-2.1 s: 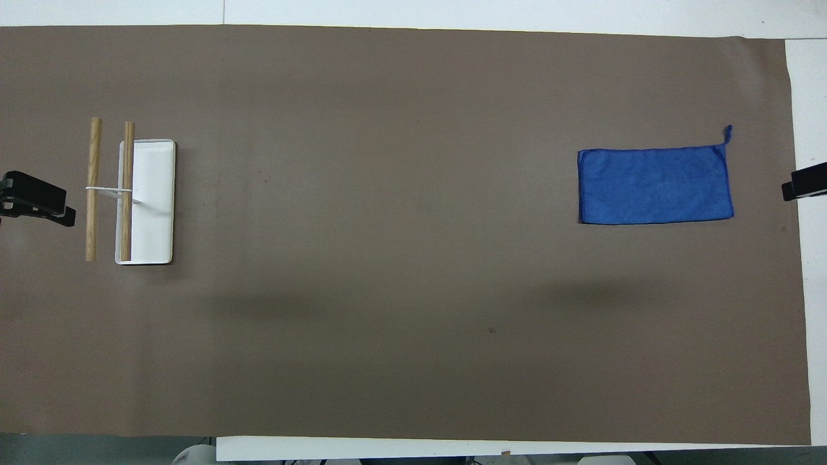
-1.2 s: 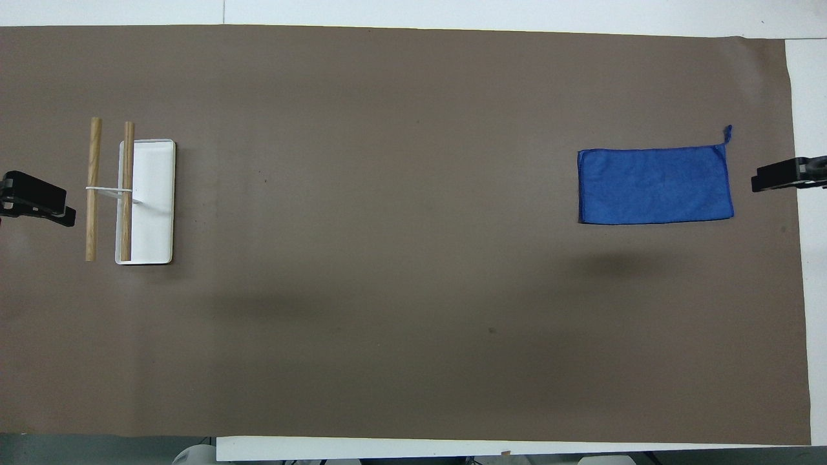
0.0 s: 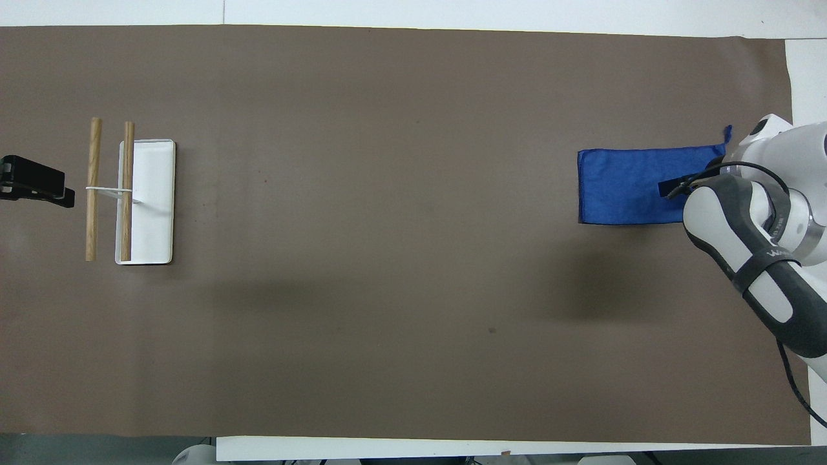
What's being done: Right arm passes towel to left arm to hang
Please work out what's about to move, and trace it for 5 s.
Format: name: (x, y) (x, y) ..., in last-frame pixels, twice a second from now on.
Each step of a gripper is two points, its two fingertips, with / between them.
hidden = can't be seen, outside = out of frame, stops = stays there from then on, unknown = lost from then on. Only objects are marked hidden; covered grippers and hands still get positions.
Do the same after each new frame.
blue towel: (655, 185) (655, 185) (648, 185) (636, 185) (596, 192) (496, 203) (360, 193) (298, 187) stops
robot's left gripper: (65, 199)/outside (66, 199)/outside (68, 201)/outside (72, 201)/(2, 215) (107, 166)/(60, 213) (155, 160)/(142, 224) (245, 169)/(257, 229) (266, 168)/(279, 222) (250, 143)/(267, 197) (256, 142)/(271, 192) (280, 163)/(284, 178)
robot's right gripper: (705, 182)/(660, 189) (691, 181)/(652, 189) (679, 182)/(658, 186) (665, 180)/(662, 181) (631, 183)/(628, 182) (507, 187)/(504, 185) (374, 162)/(373, 159) (321, 166)/(320, 163) stops

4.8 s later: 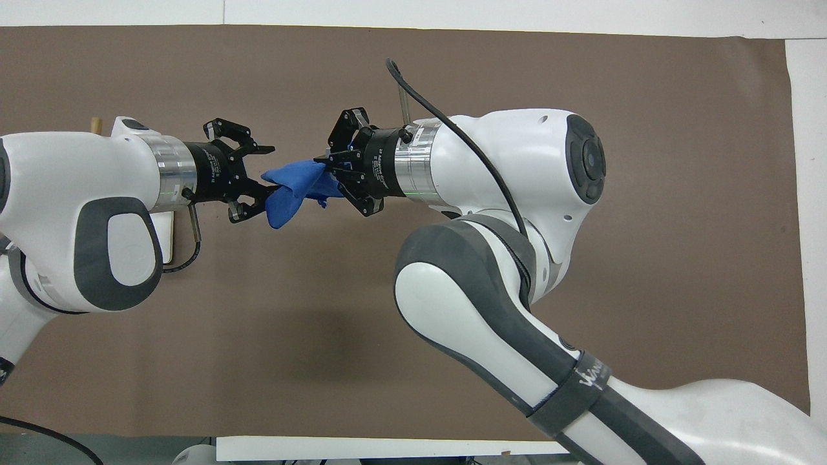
blue towel: (298, 187) (294, 187) (293, 187) (274, 159) (240, 146) (215, 158) (167, 167) (144, 167) (119, 159) (105, 158) (113, 171)
robot's left gripper: (266, 148)/(277, 187) (284, 170)/(284, 171) (284, 168)/(284, 169) (269, 136)/(270, 138) (211, 107)/(211, 108) (188, 121)/(188, 123) (108, 131)/(108, 133) (87, 127)/(87, 128) (50, 118)/(50, 120) (16, 114)/(16, 116) (24, 139)/(24, 142)
robot's right gripper: (321, 164)/(320, 161) (311, 163)/(311, 160) (311, 163)/(309, 158) (319, 183)/(306, 135) (414, 189)/(369, 154) (624, 160)/(569, 150) (744, 162)/(684, 155) (808, 168)/(741, 157) outside/(778, 178) stops

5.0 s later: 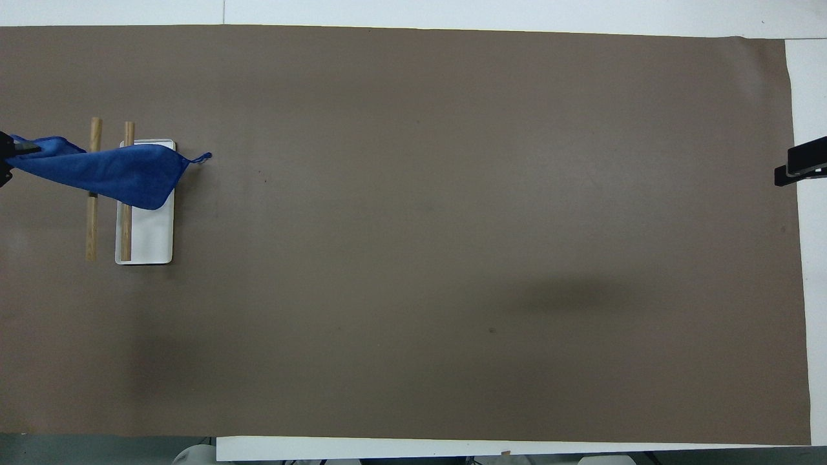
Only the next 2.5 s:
robot's left gripper: (27, 143)/(27, 146) (24, 174)/(23, 178) (17, 162)/(8, 187) outside (26, 186)/outside (82, 213)/(9, 216)
robot's right gripper: outside/(782, 178) outside/(782, 180) outside/(782, 181) outside/(785, 182) outside/(785, 173) outside/(783, 148)

